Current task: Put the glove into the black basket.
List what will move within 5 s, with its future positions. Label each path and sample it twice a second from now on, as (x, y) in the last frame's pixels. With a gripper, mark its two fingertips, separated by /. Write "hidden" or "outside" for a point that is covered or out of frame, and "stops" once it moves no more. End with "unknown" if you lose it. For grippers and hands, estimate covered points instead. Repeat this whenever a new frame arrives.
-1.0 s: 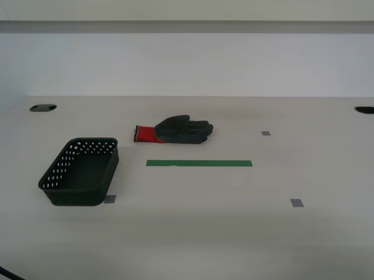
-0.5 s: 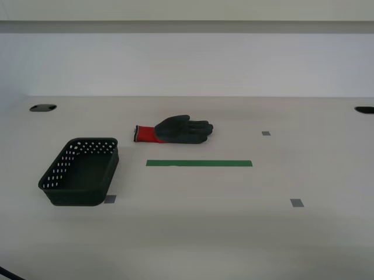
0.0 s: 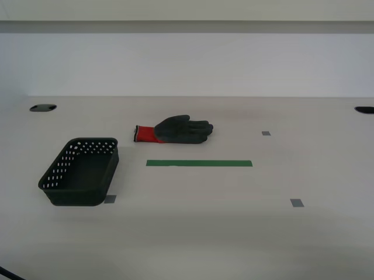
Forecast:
robot's left gripper: outside outside outside outside outside (167, 57)/(167, 57) (164, 105)/(164, 105) (142, 113)/(144, 114) (128, 118)/(138, 120) (139, 132)/(150, 133) (135, 134)/(146, 136)

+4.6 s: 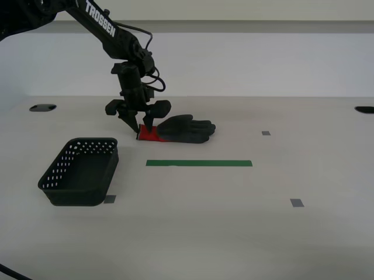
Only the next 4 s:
dark work glove with red cuff: (179, 130) (180, 129) (178, 124) (162, 105) (108, 87) (78, 147) (97, 159) (97, 161) (98, 163)
robot's left gripper: (140, 132)/(150, 133) (134, 138)/(144, 140) (147, 128)/(147, 128) (133, 73)/(133, 73) (84, 32)/(84, 32) (49, 114)/(50, 114) (67, 145)/(68, 145) (60, 145)/(77, 148) (74, 129)/(74, 129)

